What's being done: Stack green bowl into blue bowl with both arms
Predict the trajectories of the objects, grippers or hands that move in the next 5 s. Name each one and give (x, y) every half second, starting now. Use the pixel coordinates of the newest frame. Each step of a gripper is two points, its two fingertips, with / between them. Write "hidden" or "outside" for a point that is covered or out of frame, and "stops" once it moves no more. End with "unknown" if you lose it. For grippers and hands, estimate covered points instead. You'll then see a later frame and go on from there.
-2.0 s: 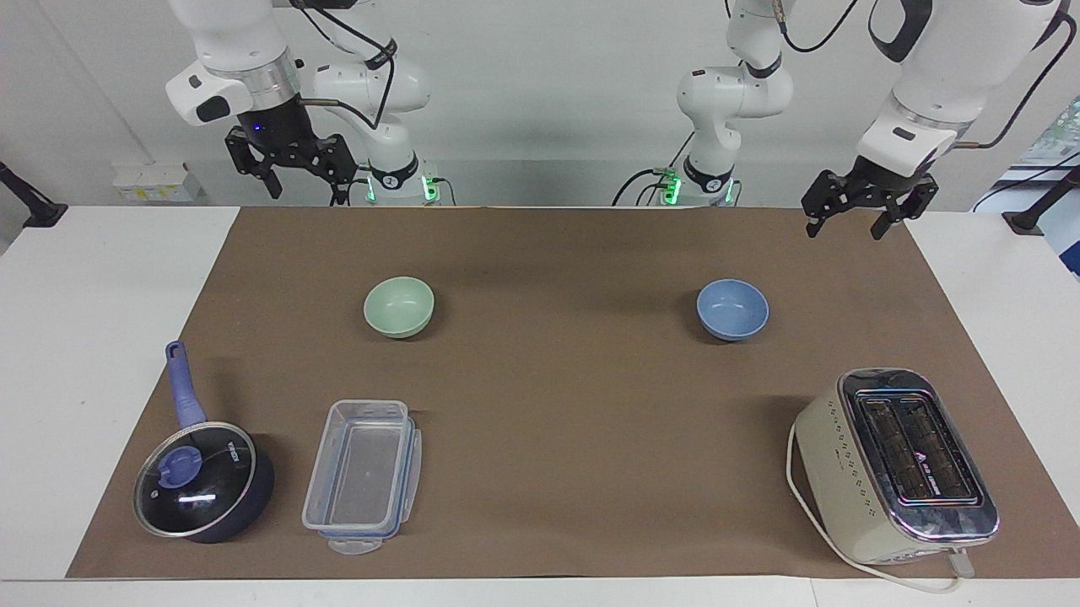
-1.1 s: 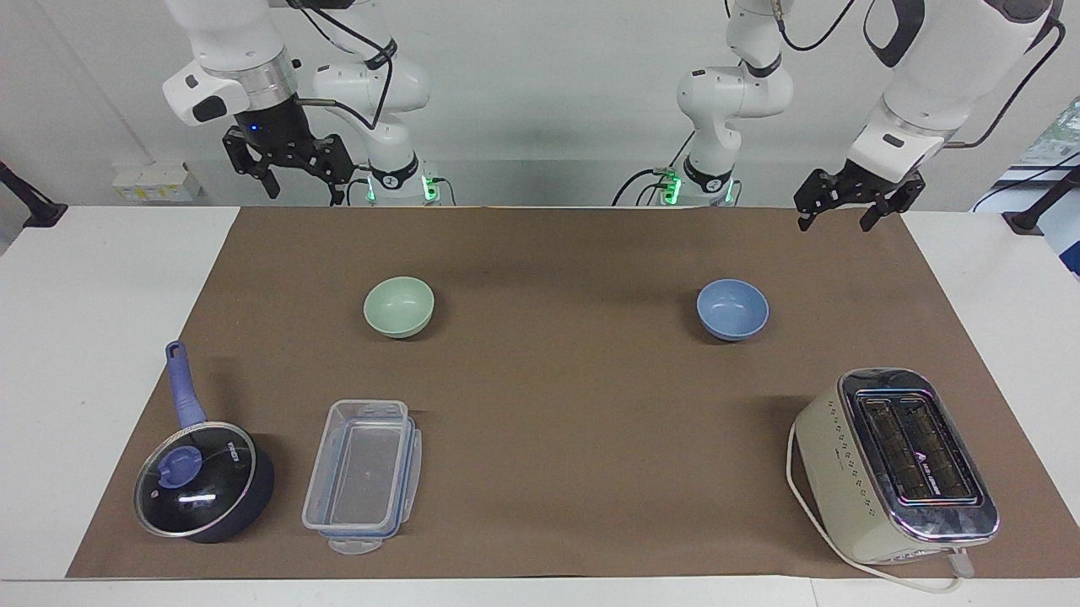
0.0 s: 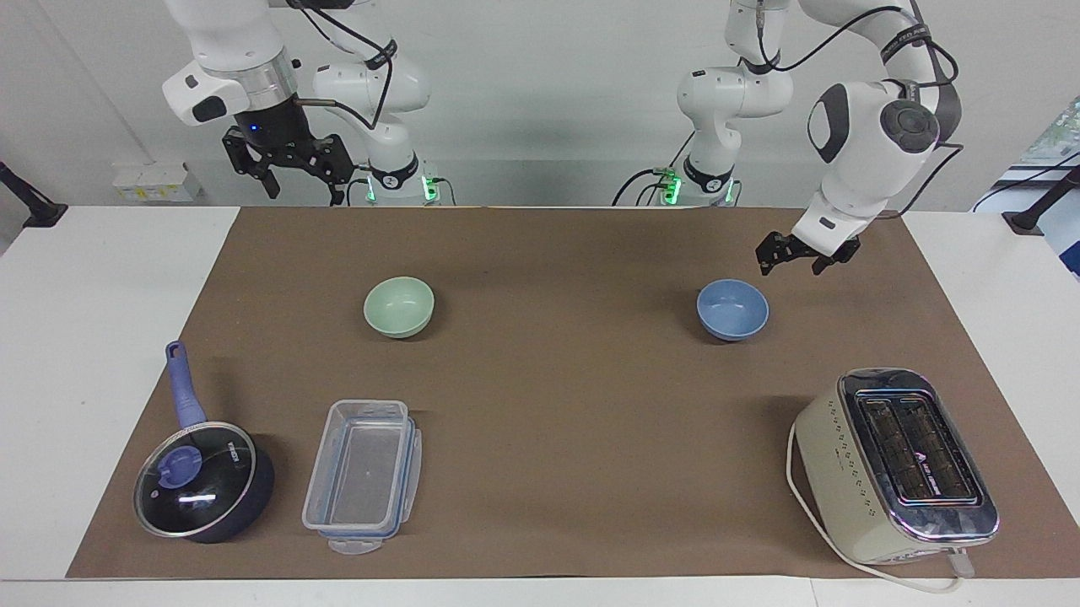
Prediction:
blue bowl: (732, 310) (732, 310) (732, 310) (732, 310) (706, 304) (695, 296) (657, 289) (605, 288) (583, 291) stops
robot's left gripper: (764, 272)/(811, 271) (743, 288)/(787, 287) (724, 299)/(762, 297) (721, 303)/(733, 302) (730, 304)/(732, 304) (731, 295)/(733, 295) (658, 279)/(660, 279) (615, 275)/(617, 275) (601, 284)/(615, 280) (611, 293)/(647, 284) (676, 298)/(719, 293)
robot's right gripper: (278, 195)/(338, 201) (277, 195)/(338, 201) (272, 195)/(332, 201) (272, 195)/(332, 201) (265, 195)/(325, 202) (265, 195)/(326, 202) (265, 195)/(326, 202) (265, 195)/(326, 202) (265, 195)/(326, 202) (266, 195)/(326, 202) (280, 225)/(338, 229)

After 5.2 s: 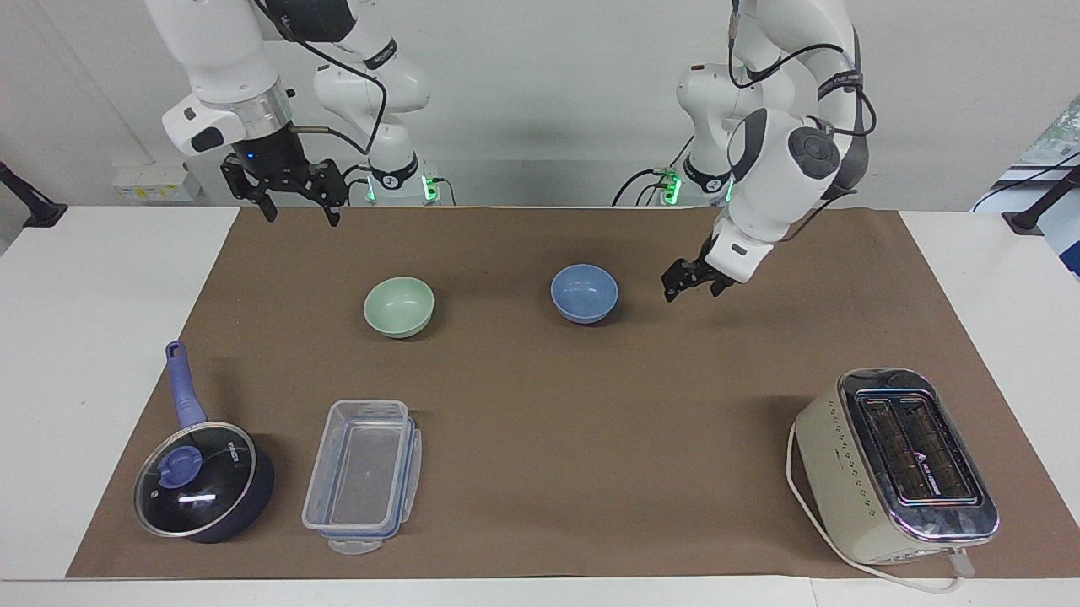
green bowl: (398, 307) (398, 307) (398, 307) (398, 307) (401, 310) (435, 299) (516, 273) (564, 263) (581, 274) (585, 283) (584, 285)
robot's left gripper: (707, 292)/(754, 289) (798, 264)/(849, 261) (818, 226)/(872, 223) stops
robot's right gripper: (294, 250)/(349, 253) (324, 301)/(372, 305) (340, 319)/(385, 319) (346, 317)/(388, 315) (367, 317)/(375, 317) (398, 302)/(400, 302) (487, 273)/(490, 273) (543, 269)/(545, 268) (546, 281)/(549, 281) stops

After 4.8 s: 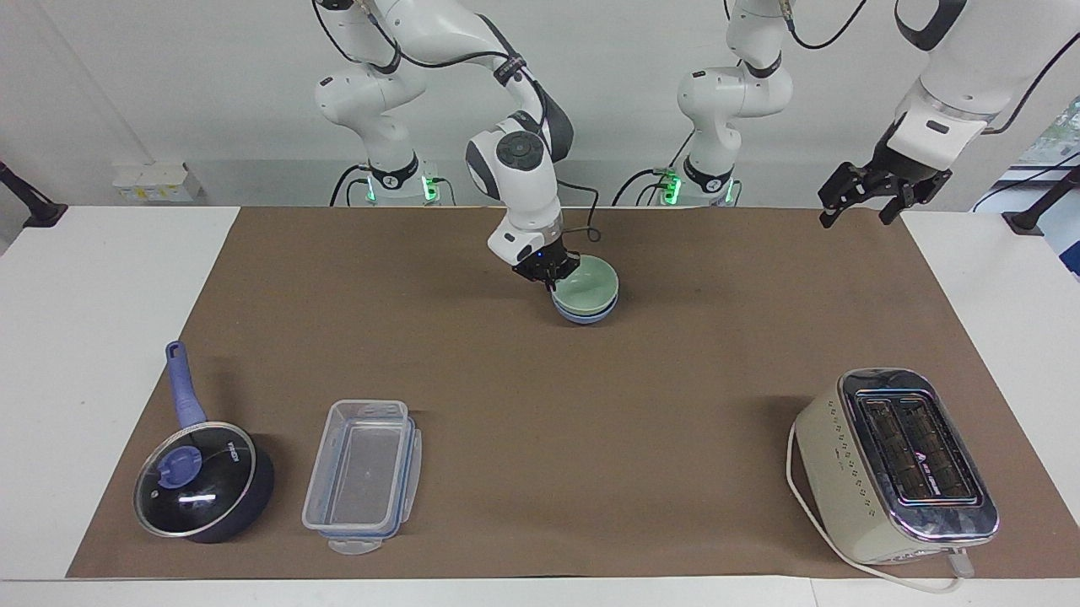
robot's right gripper: (549, 287)/(551, 287) (550, 286)/(553, 286) (552, 287)/(554, 287) (552, 287)/(554, 287) (550, 287)/(556, 286) (542, 285)/(568, 283) (473, 278)/(517, 275) (347, 273)/(402, 273) (276, 217)/(338, 221) (261, 200)/(325, 205) (272, 211)/(334, 216)

